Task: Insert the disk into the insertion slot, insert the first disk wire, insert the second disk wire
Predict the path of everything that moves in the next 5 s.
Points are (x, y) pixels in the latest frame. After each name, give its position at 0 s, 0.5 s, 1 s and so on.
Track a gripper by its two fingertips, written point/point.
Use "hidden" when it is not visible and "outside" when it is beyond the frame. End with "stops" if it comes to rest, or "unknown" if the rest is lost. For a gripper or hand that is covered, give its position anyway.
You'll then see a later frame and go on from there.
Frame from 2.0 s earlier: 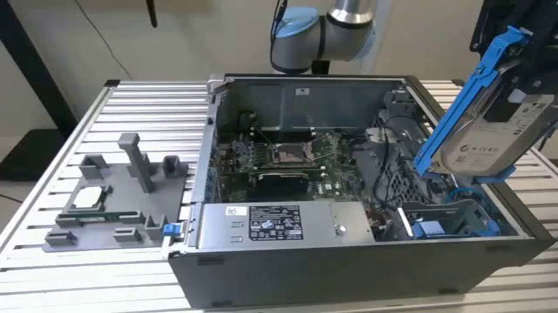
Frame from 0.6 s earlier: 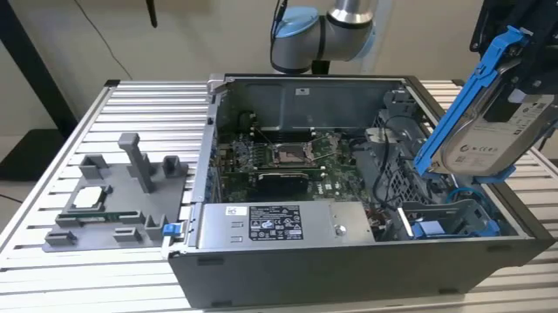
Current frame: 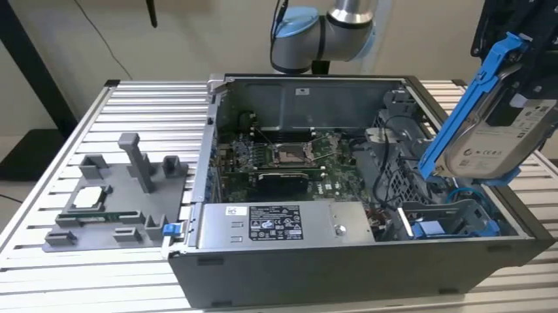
hard disk in blue caddy: (508, 116) (508, 119) (506, 121) (503, 122) (502, 123) (501, 123) (500, 124) (498, 126) stops
gripper: (489, 114)/(489, 114) (489, 118)/(489, 118) (487, 119)/(487, 119) (483, 121)/(483, 121) (482, 121)/(482, 121) (482, 122)/(482, 122) (481, 123)/(481, 123) (478, 126)/(478, 126) stops

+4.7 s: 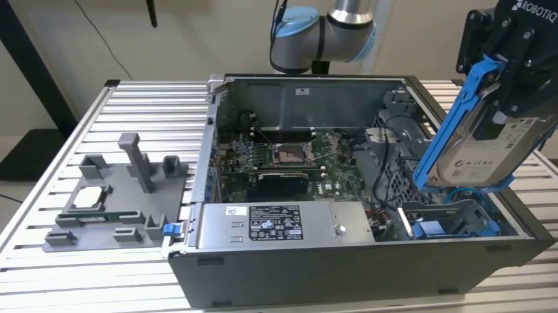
hard disk in blue caddy: (495, 129) (495, 130) (494, 131) (493, 132) (492, 133) (491, 135) (489, 137) stops
gripper: (476, 128)/(476, 128) (476, 129)/(476, 129) (475, 130)/(475, 130) (474, 131)/(474, 131) (474, 132)/(474, 132) (473, 134)/(473, 134) (471, 136)/(471, 136) stops

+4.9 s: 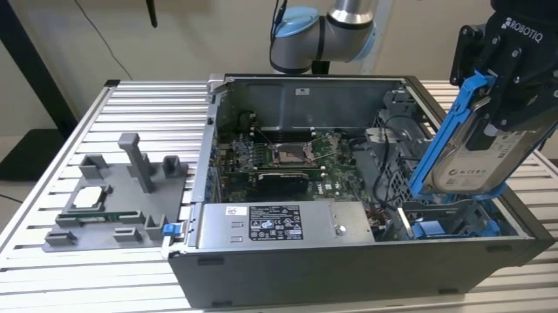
hard disk in blue caddy: (487, 140) (486, 141) (485, 144) (482, 149) (480, 154) (478, 159) (476, 164) (473, 169) (471, 174) (468, 179) (465, 184)
gripper: (469, 138)/(469, 138) (469, 139)/(469, 139) (468, 141)/(468, 141) (464, 147)/(464, 147) (465, 152)/(465, 152) (464, 157)/(464, 157) (460, 162)/(460, 162) (458, 166)/(458, 166) (457, 170)/(457, 170) (454, 175)/(454, 175) (450, 180)/(450, 180)

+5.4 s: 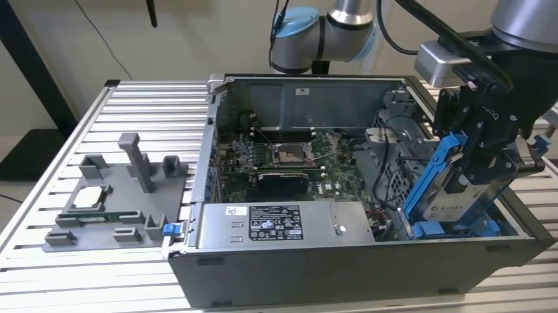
hard disk in blue caddy: (463, 188) (442, 219) (430, 237) stops
gripper: (449, 182)/(449, 182) (436, 150)/(474, 203) (439, 146)/(477, 199) (442, 139)/(483, 191) (436, 136)/(474, 188) (430, 135)/(466, 186) stops

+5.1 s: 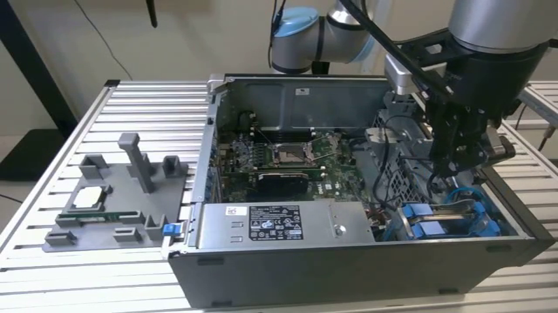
gripper: (430, 136)/(463, 186) (430, 136)/(463, 185) (431, 135)/(464, 184) (429, 134)/(462, 183) (427, 133)/(460, 181) (426, 132)/(458, 180) (425, 131)/(458, 178) (427, 130)/(460, 177) (440, 159)/(440, 159) stops

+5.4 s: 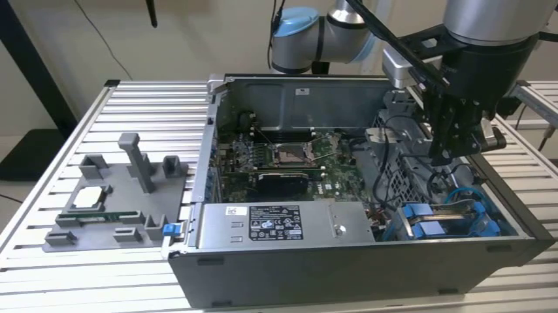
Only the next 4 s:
black disk cable: (412, 156) (414, 156) (417, 157) (421, 157) (425, 157) stops
gripper: (439, 159)/(439, 159) (440, 159)/(440, 159) (445, 162)/(445, 162) (452, 166)/(452, 166) (457, 169)/(457, 169) (461, 171)/(461, 171) stops

